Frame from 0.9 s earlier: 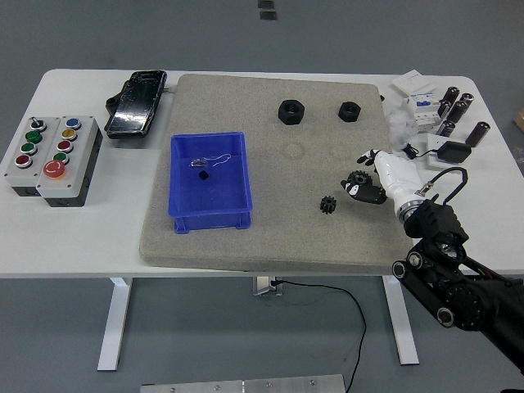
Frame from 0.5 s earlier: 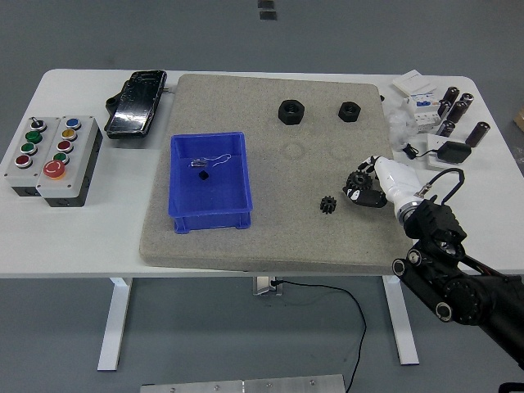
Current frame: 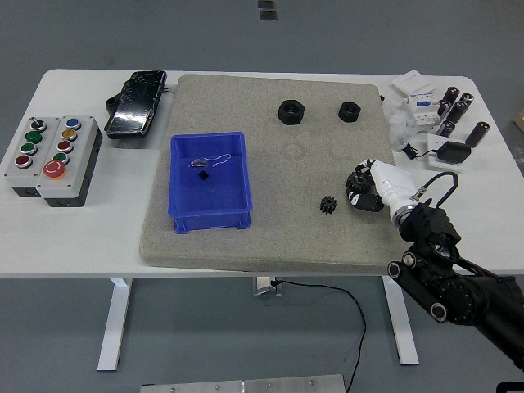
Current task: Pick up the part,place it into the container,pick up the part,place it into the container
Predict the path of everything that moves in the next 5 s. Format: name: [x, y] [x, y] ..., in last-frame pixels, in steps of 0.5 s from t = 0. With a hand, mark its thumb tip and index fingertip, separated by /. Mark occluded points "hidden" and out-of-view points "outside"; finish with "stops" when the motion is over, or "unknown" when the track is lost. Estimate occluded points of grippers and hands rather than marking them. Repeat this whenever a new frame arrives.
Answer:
large black gear: [359, 183] [350, 169] [250, 150] [221, 181] [222, 195] [232, 196] stops
small black gear: [328, 205] [328, 205] hidden [328, 205] [328, 205] hidden hidden [328, 205] [329, 204] [306, 177] [262, 167]
white and black robot hand: [349, 192]/[356, 170] [340, 177]/[346, 156] [244, 165]/[241, 135] [217, 196]/[210, 166] [213, 202]/[204, 177] [251, 171]/[251, 149] [296, 188]/[300, 169] [312, 204]/[317, 184] [323, 210]/[321, 196] [300, 186]/[297, 171] [258, 178]/[253, 163]

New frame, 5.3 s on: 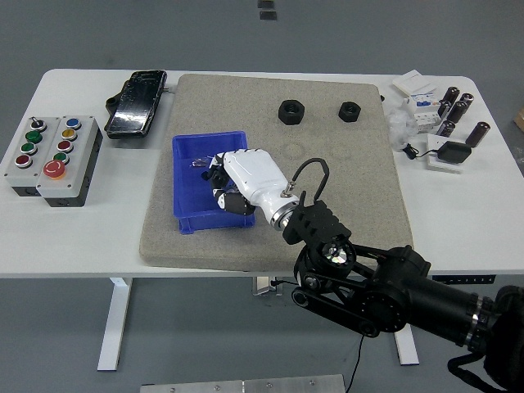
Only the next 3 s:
small black gear: [218, 178] [195, 205] stops
white and black robot hand: [215, 188]/[207, 174] [213, 190]/[209, 170] [288, 148]/[290, 132] [392, 136]/[393, 127] [461, 132]/[457, 128] [485, 130]/[477, 136] [493, 131]/[485, 139]

